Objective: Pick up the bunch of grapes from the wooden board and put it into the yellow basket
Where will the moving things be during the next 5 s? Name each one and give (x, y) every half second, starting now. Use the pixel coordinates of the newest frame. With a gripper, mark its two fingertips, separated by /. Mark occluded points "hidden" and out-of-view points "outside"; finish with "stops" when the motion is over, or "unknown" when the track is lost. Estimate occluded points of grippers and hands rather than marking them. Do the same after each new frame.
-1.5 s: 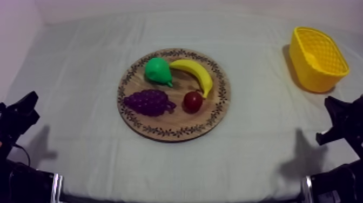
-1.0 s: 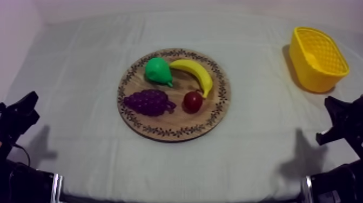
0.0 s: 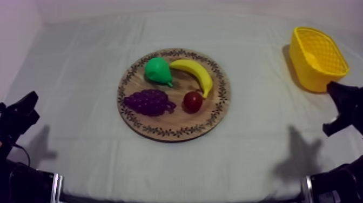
robot's right gripper: (332, 90)/(332, 90) (329, 50)/(329, 50) (289, 12)/(290, 12) outside (177, 29)/(177, 28) (145, 54)/(145, 53) (143, 61)/(145, 55) (145, 79)/(154, 43) (148, 92)/(157, 52) (144, 110)/(152, 73) (146, 114)/(154, 80)

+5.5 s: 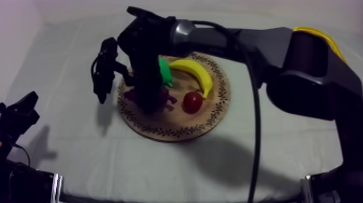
purple bunch of grapes: (150, 98) (201, 53) (251, 9) (302, 0) (331, 11) (330, 39) (319, 54) (315, 65) stops
robot's right gripper: (148, 107)/(153, 83) (164, 70)/(172, 45) outside outside (320, 7)/(340, 7) (319, 37)/(339, 35) (311, 43)/(336, 39) (323, 33)/(350, 33) (337, 37)/(362, 39) (348, 66)/outside (344, 95)/(354, 93)

